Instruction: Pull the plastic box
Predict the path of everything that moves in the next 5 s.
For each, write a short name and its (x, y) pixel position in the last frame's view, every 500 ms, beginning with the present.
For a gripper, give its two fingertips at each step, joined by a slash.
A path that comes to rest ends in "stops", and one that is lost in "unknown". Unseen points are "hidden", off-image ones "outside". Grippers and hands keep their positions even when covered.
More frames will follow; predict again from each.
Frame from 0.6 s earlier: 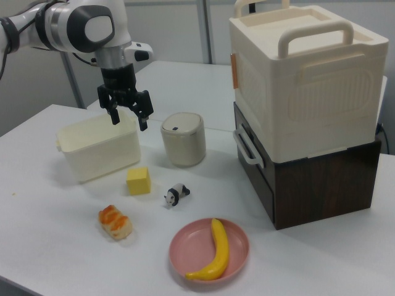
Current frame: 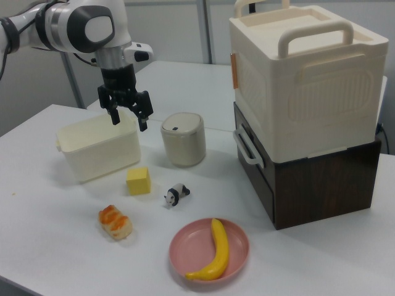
gripper: (143, 129)/(118, 124) (143, 130)/(118, 124) (143, 130)/(118, 124) (142, 131)/(116, 125) (134, 133)/(102, 134) (124, 136)/(92, 142) (122, 131)/(93, 139) (120, 120)/(94, 132) (114, 131)/(90, 143) (109, 137)/(85, 149) (106, 147)/(80, 157)

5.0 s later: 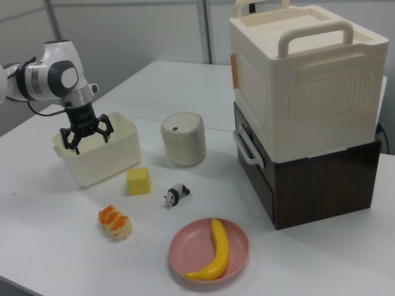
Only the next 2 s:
gripper: (106, 147)/(80, 157) (108, 147)/(81, 157) (100, 138)/(70, 145) (114, 113)/(86, 113) (142, 115)/(114, 111)

